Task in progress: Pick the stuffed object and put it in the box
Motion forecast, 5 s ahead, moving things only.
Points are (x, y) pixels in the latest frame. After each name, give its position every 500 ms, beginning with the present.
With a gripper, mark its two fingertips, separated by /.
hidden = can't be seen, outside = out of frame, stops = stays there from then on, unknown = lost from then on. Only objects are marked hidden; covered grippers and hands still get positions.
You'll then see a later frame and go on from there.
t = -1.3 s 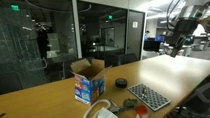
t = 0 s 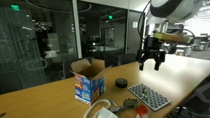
red and white plush radish with green leaves: (138, 108) (138, 108) (138, 108) (138, 108) (139, 109) (138, 107) (135, 89) (126, 62) (110, 49) (95, 54) (91, 62)
gripper: (156, 70)/(142, 70) (145, 88)/(129, 88) (143, 105)/(129, 106) (150, 109)/(137, 112) (148, 112)/(138, 115) (144, 114)/(140, 115) (142, 92)/(139, 93) (130, 61)/(128, 62) (112, 47)/(110, 48) (97, 56)/(95, 55) (91, 64)/(89, 63)

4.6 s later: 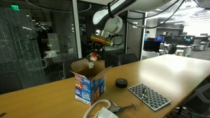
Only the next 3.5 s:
red and white plush radish with green leaves: (93, 56) (90, 63) hidden hidden hidden hidden hidden hidden
gripper: (95, 58)/(93, 57) (91, 65)/(88, 64) (95, 69)/(86, 66) (97, 67)/(86, 64) (109, 53)/(98, 54) (125, 44)/(114, 45) (143, 53)/(131, 56) (155, 60)/(143, 62)

